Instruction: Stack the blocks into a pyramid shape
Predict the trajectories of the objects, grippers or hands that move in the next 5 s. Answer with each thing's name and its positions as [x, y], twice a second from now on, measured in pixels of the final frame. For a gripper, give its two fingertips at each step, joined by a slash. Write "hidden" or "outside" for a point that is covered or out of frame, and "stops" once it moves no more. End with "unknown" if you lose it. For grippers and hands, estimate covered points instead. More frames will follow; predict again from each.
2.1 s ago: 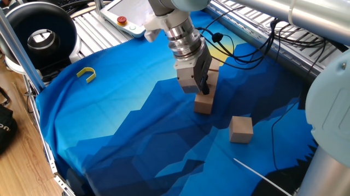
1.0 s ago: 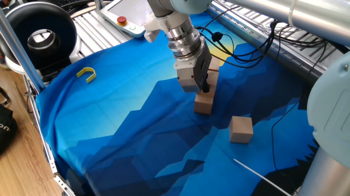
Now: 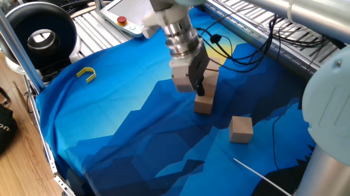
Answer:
robot gripper: [201, 95]/[202, 93] [192, 68]/[193, 66] [196, 36]/[197, 34] [207, 36]/[207, 34] [208, 45]/[208, 43] [208, 52]/[208, 51] [211, 55]/[211, 54] [214, 58]/[214, 56] stops

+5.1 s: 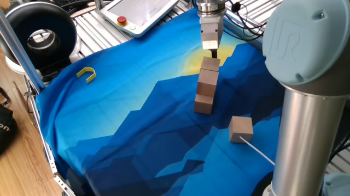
robot gripper: [214, 59]/[214, 58] [215, 59]/[215, 58] [210, 56]/[210, 54] [200, 57]/[200, 55] [193, 62]/[193, 60] [192, 67]/[192, 65] [194, 69]/[195, 67] [196, 70]/[197, 68] [198, 70]/[199, 69] [195, 71]/[196, 69] [192, 74]/[193, 72]

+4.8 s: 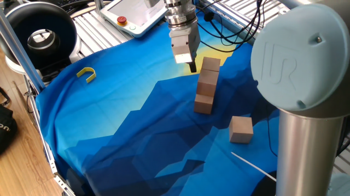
robot gripper: [193, 72]/[194, 70] [191, 77]/[191, 75] [189, 84]/[190, 81] [186, 88]/[186, 86] [182, 90]/[182, 88] [180, 86]/[181, 84] [186, 80]/[187, 78] [185, 64]/[186, 62] [179, 56]/[180, 54] [170, 53]/[171, 51] [157, 55]/[158, 52]

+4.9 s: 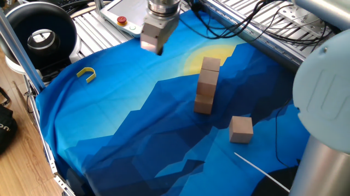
robot gripper: [159, 54]/[160, 52] [150, 56]/[152, 53] [160, 62]/[161, 60] [170, 67]/[171, 65] [173, 70]/[174, 68] [182, 72]/[183, 70] [199, 77]/[200, 75] [195, 75]/[196, 73] [197, 78]/[198, 76] [212, 86]/[213, 84] [216, 85]/[217, 83]

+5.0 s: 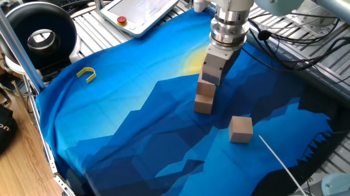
robot gripper: [216, 85]/[217, 83] [218, 86]/[219, 84] [228, 93]/[229, 90] [235, 112]/[236, 109] [240, 116]/[241, 114] stops

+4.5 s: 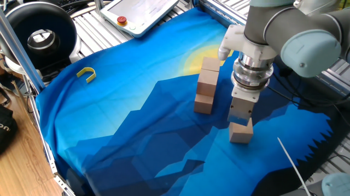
robot gripper: [240, 117]/[240, 115] [241, 118]/[241, 116] [242, 119]/[242, 117] [242, 120]/[243, 118] [243, 122]/[243, 119] [247, 123]/[248, 120] [249, 123]/[249, 120] [249, 119]/[249, 117] [246, 114]/[246, 112] [239, 107]/[240, 105] [240, 98]/[240, 96]

